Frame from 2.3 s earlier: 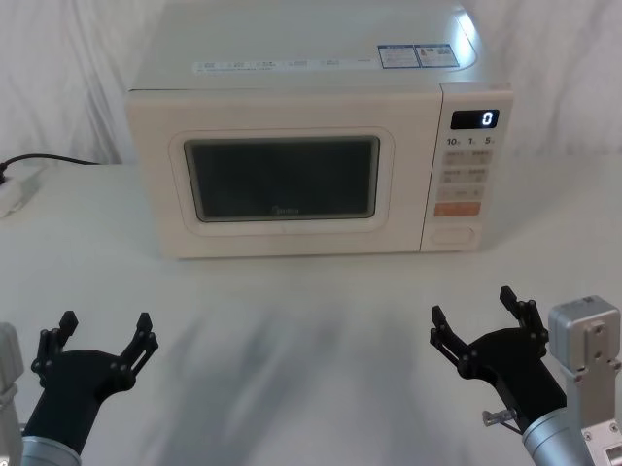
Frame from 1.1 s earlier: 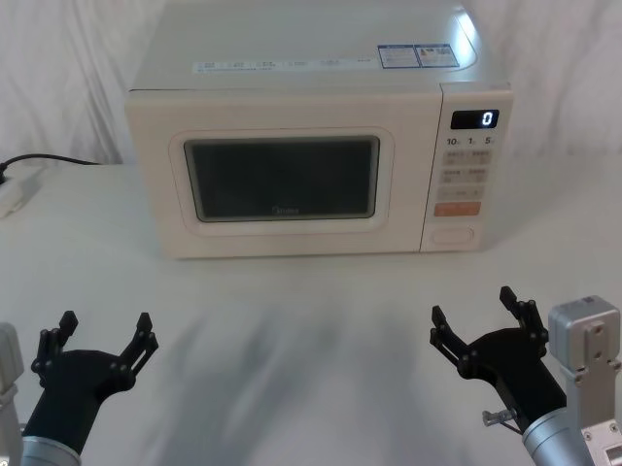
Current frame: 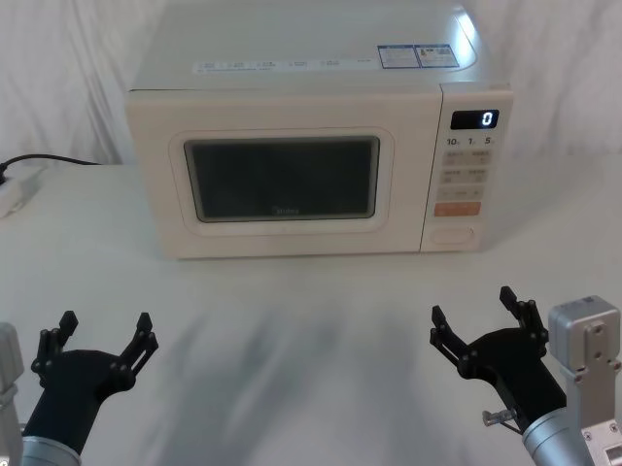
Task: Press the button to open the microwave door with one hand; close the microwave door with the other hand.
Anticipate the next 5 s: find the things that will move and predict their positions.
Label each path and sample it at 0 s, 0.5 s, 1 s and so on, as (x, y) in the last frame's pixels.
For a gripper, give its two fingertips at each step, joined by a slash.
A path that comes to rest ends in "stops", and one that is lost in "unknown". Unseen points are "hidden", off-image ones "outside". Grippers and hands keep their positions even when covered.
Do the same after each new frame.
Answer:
robot's right gripper: (434, 301)/(500, 285) (434, 301)/(500, 285) (434, 301)/(500, 285) (438, 300)/(496, 286) (452, 296)/(482, 289) (468, 297)/(471, 296) (466, 297)/(468, 296) (455, 282)/(457, 282) (449, 263)/(451, 262) (452, 252)/(454, 252) (453, 244)/(455, 243)

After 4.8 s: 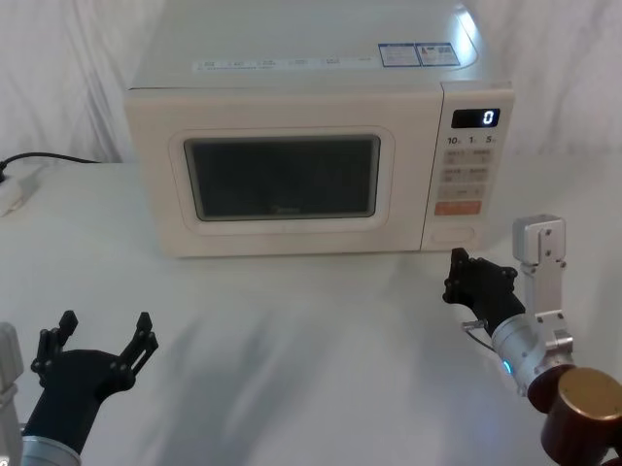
cream microwave door with dark window: (284, 175) (284, 175) (284, 175) (284, 175) (285, 173) (287, 172) (286, 173) (286, 174) (286, 182) (278, 208) (239, 255)
robot's right gripper: (454, 246)/(455, 246) (453, 241)/(454, 241) (455, 237)/(457, 236) (455, 230)/(457, 230) (457, 224)/(458, 224) (461, 222)/(462, 222) (459, 222)/(461, 222) (457, 224)/(459, 224) (456, 222)/(457, 222) (454, 221)/(455, 221) (453, 228)/(455, 228)

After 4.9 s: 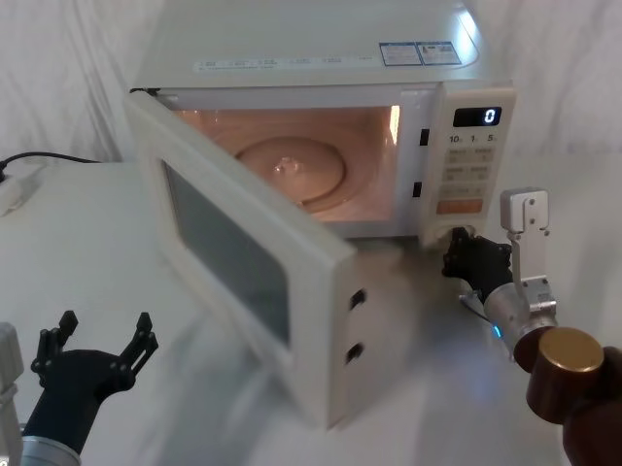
cream microwave door with dark window: (247, 250) (209, 275) stops
robot's left gripper: (69, 312)/(139, 313) (69, 312)/(139, 313) (69, 312)/(139, 313) (69, 312)/(139, 313) (69, 312)/(139, 313) (69, 312)/(139, 313) (69, 312)/(139, 313) (70, 312)/(138, 312) (86, 311)/(123, 312) (99, 315)/(105, 315) (102, 312)/(104, 312)
robot's right gripper: (454, 226)/(455, 226) (458, 235)/(459, 235) (468, 247)/(470, 247) (472, 256)/(474, 256) stops

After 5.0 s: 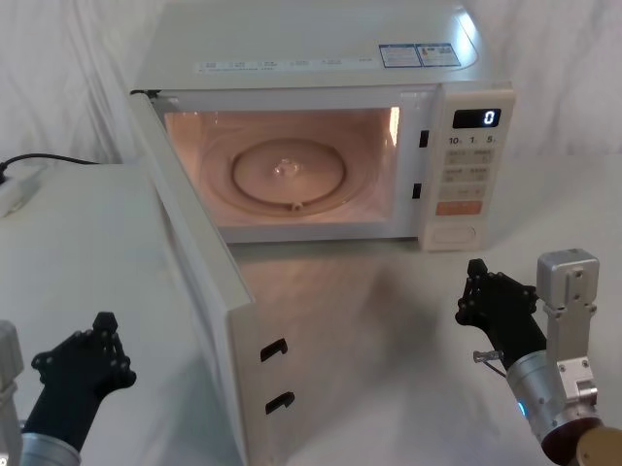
cream microwave door with dark window: (207, 276) (207, 276) (207, 276) (221, 268) (252, 246) (272, 223) (279, 208) (285, 192) (287, 183) (287, 178) (287, 176)
robot's left gripper: (102, 312)/(104, 312) (117, 266)/(119, 266) (146, 224)/(148, 224) (176, 210)/(178, 211) (214, 185)/(216, 185) (244, 170)/(246, 170) (272, 147)/(274, 148) (291, 133)/(293, 133) (297, 123)/(298, 124) (300, 113)/(302, 113) (300, 109)/(302, 109)

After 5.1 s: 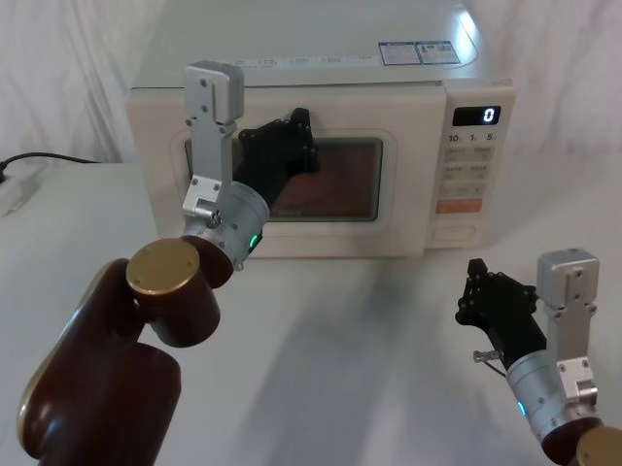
robot's left gripper: (300, 108)/(302, 108) (301, 104)/(303, 104) (306, 102)/(308, 102) (304, 105)/(306, 105) (308, 113)/(310, 113) (273, 148)/(275, 149) (226, 215)/(228, 215) (184, 274)/(186, 274) stops

